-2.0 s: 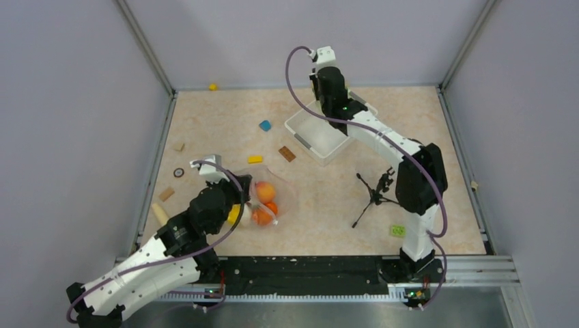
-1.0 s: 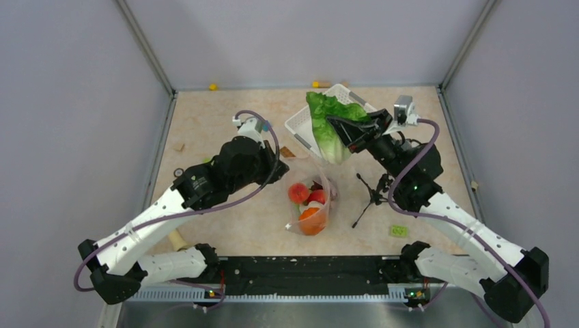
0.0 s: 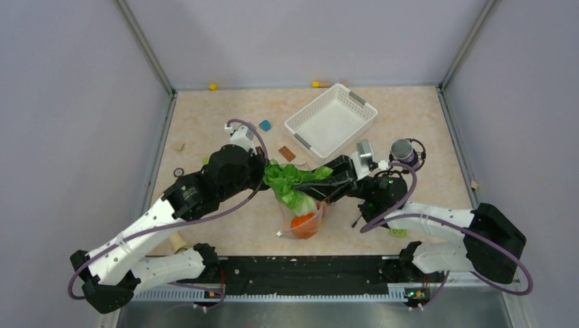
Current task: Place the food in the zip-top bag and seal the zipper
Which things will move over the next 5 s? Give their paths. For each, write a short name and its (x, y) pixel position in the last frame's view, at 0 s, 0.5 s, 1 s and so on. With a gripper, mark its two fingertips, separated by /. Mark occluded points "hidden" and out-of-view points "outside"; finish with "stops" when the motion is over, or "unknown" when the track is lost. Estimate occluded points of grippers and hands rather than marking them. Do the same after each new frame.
green lettuce: (296, 187) (299, 193) (297, 196) (296, 193) (300, 192) (296, 192) (289, 193) (287, 195) (283, 198) (284, 189) (283, 189)
clear zip-top bag: (301, 203) (301, 204) (300, 204) (300, 201) (301, 199) (298, 200) (285, 201) (281, 203) (280, 203) (280, 200) (279, 197)
orange fruit: (304, 226) (305, 227) (302, 227) (305, 225) (307, 221) (304, 223) (291, 224) (283, 225) (280, 226) (286, 220) (286, 220)
red-yellow peach: hidden hidden hidden hidden (293, 194) hidden (267, 200) (264, 201) (260, 202) stops
left gripper: (273, 176)/(272, 179) (276, 172)/(275, 176) (280, 171)/(279, 175) (285, 172)/(285, 175) (287, 172)/(286, 176) (284, 172)/(283, 176) (276, 171)/(275, 175) (271, 173)/(271, 176) (267, 174)/(266, 177) (264, 173)/(263, 177) (268, 172)/(267, 175)
right gripper: (295, 187)/(310, 178) (299, 195)/(314, 186) (292, 198)/(308, 188) (291, 192)/(303, 183) (294, 188)/(302, 181) (284, 191)/(292, 182) (288, 195)/(305, 175) (296, 194)/(311, 184) (303, 197)/(308, 191) (306, 183)/(309, 179) (300, 181)/(304, 178)

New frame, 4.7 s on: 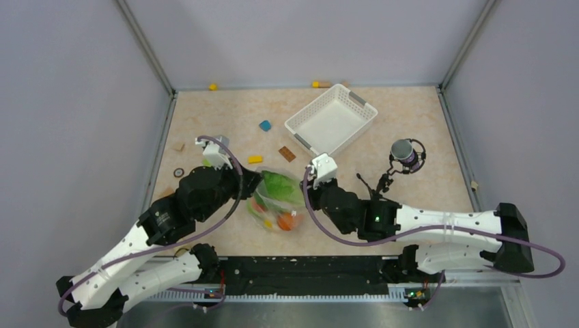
green lettuce: (281, 189) (285, 188) (296, 180) (304, 167) (305, 160) (305, 160) (305, 162) (305, 165) (304, 169) (311, 173) (314, 177)
clear zip-top bag: (278, 199) (280, 194) (295, 187) (307, 180) (308, 176) (308, 177) (308, 178) (307, 179) (305, 183) (309, 184) (310, 187)
orange fruit: (285, 220) (287, 219) (299, 214) (308, 204) (307, 197) (307, 198) (306, 199) (303, 201) (297, 204) (292, 207) (293, 209)
red-yellow peach: (257, 205) (262, 204) (283, 196) hidden hidden hidden hidden hidden hidden hidden hidden
yellow lemon: (269, 222) (272, 221) (301, 219) (321, 215) (318, 212) (318, 213) (318, 213) (315, 215) (311, 218) stops
left gripper: (262, 174)/(261, 178) (273, 169)/(272, 173) (290, 160)/(290, 164) (284, 153)/(295, 161) (263, 165)/(284, 182) (274, 170)/(288, 184) (286, 174)/(292, 183) (286, 180)/(288, 183) (282, 185)/(283, 187) (281, 189)/(282, 191) (281, 193)/(281, 195)
right gripper: (302, 184)/(306, 179) (299, 179)/(303, 176) (302, 171)/(307, 169) (311, 161)/(315, 157) (317, 152)/(320, 148) (317, 152)/(319, 149) (316, 153)/(318, 150) (310, 166)/(318, 156) (300, 192)/(312, 167) (286, 200)/(286, 181) (283, 196)/(284, 187)

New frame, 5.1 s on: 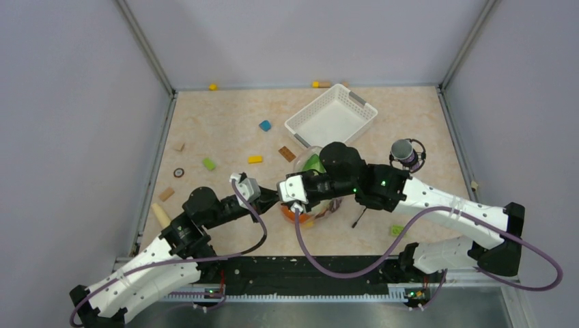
green lettuce: (314, 178) (315, 183) (315, 188) (310, 193) (304, 194) (298, 193) (295, 191) (288, 190) (280, 189) (271, 186) (259, 189)
clear zip-top bag: (310, 188) (310, 189) (310, 190) (306, 192) (303, 194) (298, 196) (294, 196) (287, 195) (278, 194) (267, 192) (254, 193)
orange fruit: (293, 209) (292, 209) (290, 209) (285, 205) (281, 203) (277, 201) (272, 199) (264, 197) (256, 195) (244, 193) (230, 193)
red-yellow peach: hidden hidden hidden hidden hidden (301, 209) (297, 208) (289, 206) (280, 205) (267, 203) (251, 204)
yellow lemon: (308, 220) (306, 220) (303, 219) (298, 217) (292, 218) (287, 218) (283, 218) (276, 218) (267, 216) (257, 215) (240, 213)
purple grapes: (328, 203) (329, 203) (329, 203) (326, 204) (323, 206) (319, 208) (315, 208) (309, 208) (301, 208) (289, 207) (274, 210)
left gripper: (281, 193)/(281, 196) (282, 193)/(282, 196) (282, 192)/(282, 195) (277, 187)/(277, 190) (272, 183)/(272, 185) (266, 179)/(267, 182) (260, 177)/(261, 179) (251, 174)/(252, 176) (239, 172)/(240, 174) (225, 171)/(227, 173) (212, 170)/(214, 173)
right gripper: (283, 196)/(284, 188) (284, 194)/(285, 188) (286, 192)/(287, 188) (293, 189)/(294, 185) (298, 186)/(299, 183) (299, 185)/(300, 181) (300, 185)/(301, 181) (299, 184)/(300, 180) (298, 183)/(299, 179) (297, 183)/(298, 179) (292, 187)/(292, 184)

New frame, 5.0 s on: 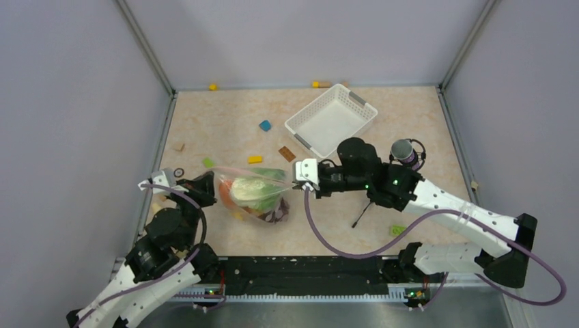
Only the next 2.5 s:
green lettuce: (259, 189) (261, 187) (279, 187) (306, 189) stops
clear zip-top bag: (254, 193) (254, 186) (269, 182) (292, 182) stops
orange fruit: (230, 193) hidden hidden (304, 166) stops
red-yellow peach: (251, 204) hidden hidden (289, 171) stops
yellow lemon: (240, 213) hidden hidden (278, 159) stops
purple grapes: (274, 210) (253, 210) (250, 197) (265, 178) stops
left gripper: (212, 170)/(214, 173) (230, 151)/(234, 154) (240, 142)/(251, 149) (234, 152)/(253, 163) (223, 161)/(244, 170) (218, 164)/(240, 173)
right gripper: (292, 188)/(292, 184) (295, 193)/(297, 190) (309, 203)/(313, 200) (330, 213)/(339, 216) (331, 213)/(345, 227) (330, 213)/(345, 228)

